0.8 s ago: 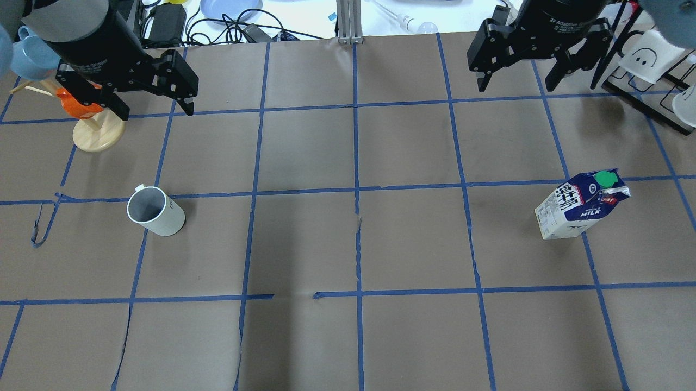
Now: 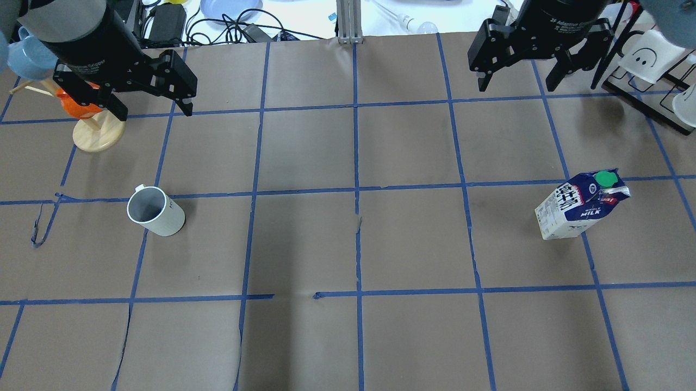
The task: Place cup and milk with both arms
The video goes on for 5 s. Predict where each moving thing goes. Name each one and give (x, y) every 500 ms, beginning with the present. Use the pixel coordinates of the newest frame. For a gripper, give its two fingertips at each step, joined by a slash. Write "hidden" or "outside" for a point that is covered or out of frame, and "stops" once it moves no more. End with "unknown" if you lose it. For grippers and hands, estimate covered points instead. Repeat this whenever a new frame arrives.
white mug: (157, 211) (157, 211) (157, 211) (157, 211) (157, 211) (157, 211) (157, 211) (157, 211) (161, 208) (188, 196) (272, 193)
robot's left gripper: (128, 116)/(187, 111) (127, 116)/(187, 111) (128, 117)/(187, 111) (127, 117)/(187, 111) (116, 125)/(175, 121) (85, 157)/(134, 156) (98, 191)/(139, 192) (115, 203)/(149, 204) (136, 210)/(145, 210) (161, 196)/(163, 196) (257, 184)/(258, 184)
robot's right gripper: (483, 86)/(545, 87) (483, 86)/(545, 87) (482, 87)/(544, 87) (482, 87)/(545, 87) (484, 85)/(546, 84) (499, 95)/(560, 93) (557, 123)/(612, 120) (575, 168)/(625, 165) (573, 184)/(621, 180) (585, 189)/(611, 186) (595, 184)/(617, 181)

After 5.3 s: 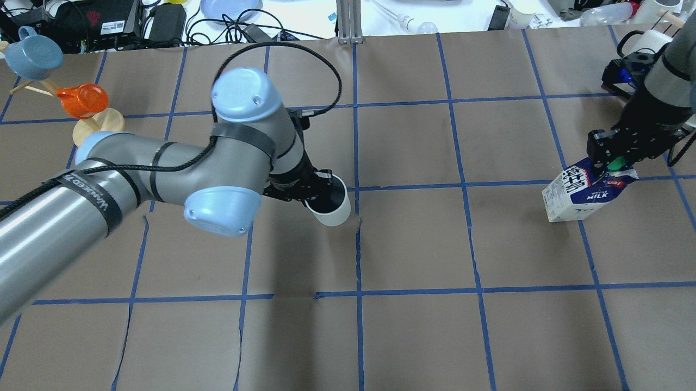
white mug: (328, 201) (354, 229) stops
blue and white milk carton: (586, 190) (528, 183) (485, 190) (447, 204) (410, 220) (404, 224) stops
robot's left gripper: (307, 201)/(309, 201) (336, 231)/(338, 231) (331, 227)/(343, 224) (268, 200)/(312, 193) (184, 147)/(234, 141) (155, 109)/(209, 104) (158, 106)/(211, 103) (132, 106)/(189, 106) (122, 109)/(180, 110) (119, 109)/(178, 109) (107, 112)/(166, 103)
robot's right gripper: (594, 172)/(616, 170) (535, 162)/(557, 162) (484, 169)/(507, 169) (438, 190)/(460, 191) (402, 206)/(424, 208) (393, 208)/(416, 210) (382, 193)/(430, 196) (392, 133)/(449, 135) (438, 96)/(499, 95) (472, 82)/(535, 79) (470, 80)/(533, 78)

